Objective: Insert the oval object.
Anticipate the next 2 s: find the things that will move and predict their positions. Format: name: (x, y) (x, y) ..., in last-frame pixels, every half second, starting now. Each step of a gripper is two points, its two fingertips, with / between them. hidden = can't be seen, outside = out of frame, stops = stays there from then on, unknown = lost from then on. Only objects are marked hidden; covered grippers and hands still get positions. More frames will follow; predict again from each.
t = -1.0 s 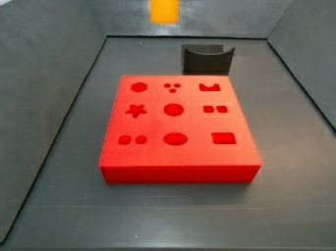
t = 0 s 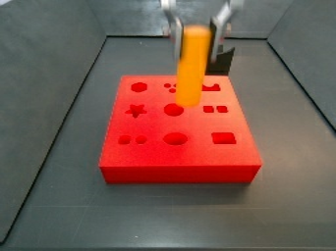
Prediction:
orange oval peg: (192, 66) (191, 95) (189, 113) (182, 115) (177, 117)
robot gripper: (177, 60)/(212, 62) (177, 90)/(210, 90) (175, 110)/(206, 108) (168, 113)/(200, 112) (163, 116)/(194, 115)

